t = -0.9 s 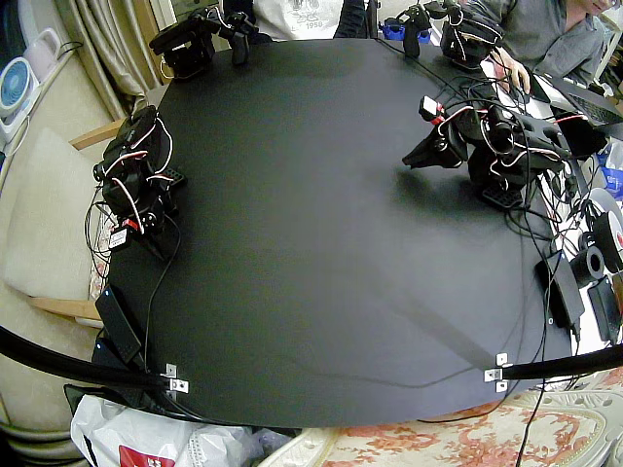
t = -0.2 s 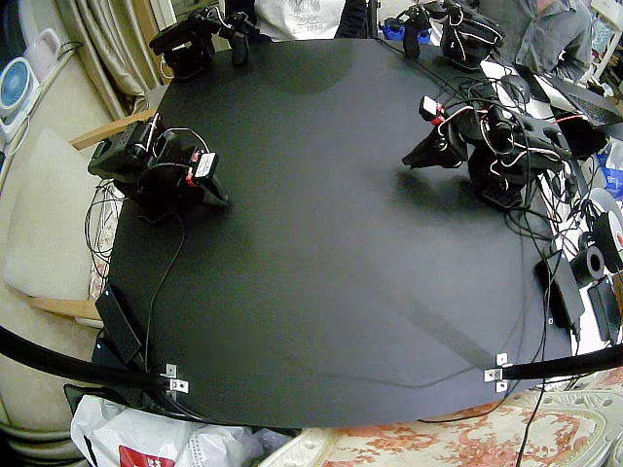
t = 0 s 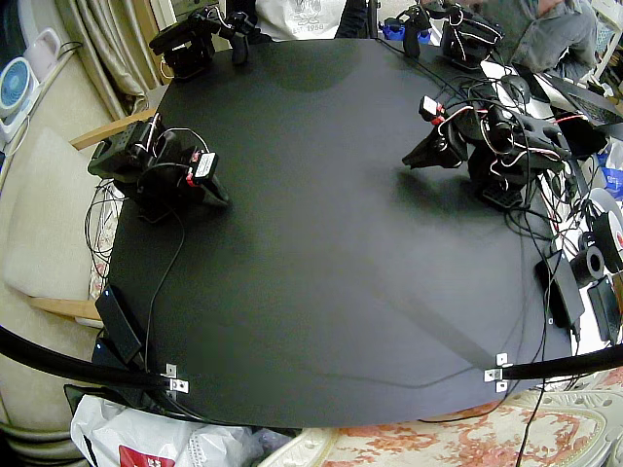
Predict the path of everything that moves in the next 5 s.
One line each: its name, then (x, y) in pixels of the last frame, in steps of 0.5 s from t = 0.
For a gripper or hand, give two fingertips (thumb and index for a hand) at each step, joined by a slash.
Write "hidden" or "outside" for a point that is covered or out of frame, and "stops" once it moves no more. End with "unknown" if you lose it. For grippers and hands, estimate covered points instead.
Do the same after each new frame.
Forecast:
left gripper: (227, 206)/(229, 202) (227, 206)/(229, 202) (227, 206)/(229, 202) (227, 206)/(229, 202) (230, 204)/(232, 200) (249, 195)/(252, 191) (330, 151)/(333, 148) (382, 103)/(386, 98) outside outside outside
hand on the left: outside outside (267, 38)/(245, 42) (235, 46)/(242, 56) (245, 27)/(246, 34) (258, 10)/(254, 13) (278, 1)/(273, 3) outside outside outside outside
hand on the right: outside outside outside (548, 26)/(543, 33) (459, 13)/(453, 15) (387, 3)/(381, 1) outside (407, 23)/(400, 16) outside outside outside

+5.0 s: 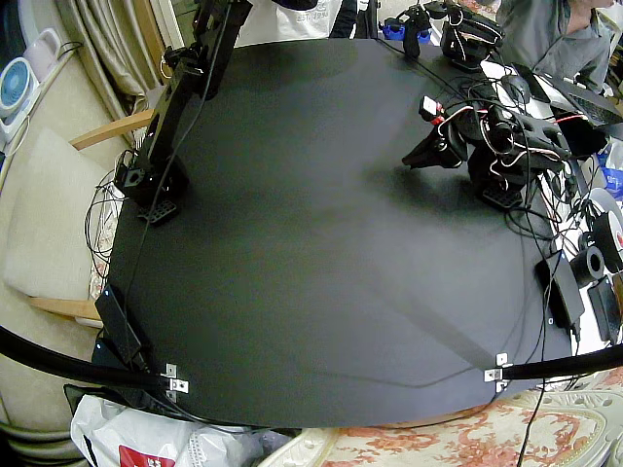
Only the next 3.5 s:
left gripper: outside (345, 120)/(348, 114) (329, 175)/(334, 160) (290, 186)/(295, 175) (252, 196)/(255, 189) (230, 202)/(232, 198) stops

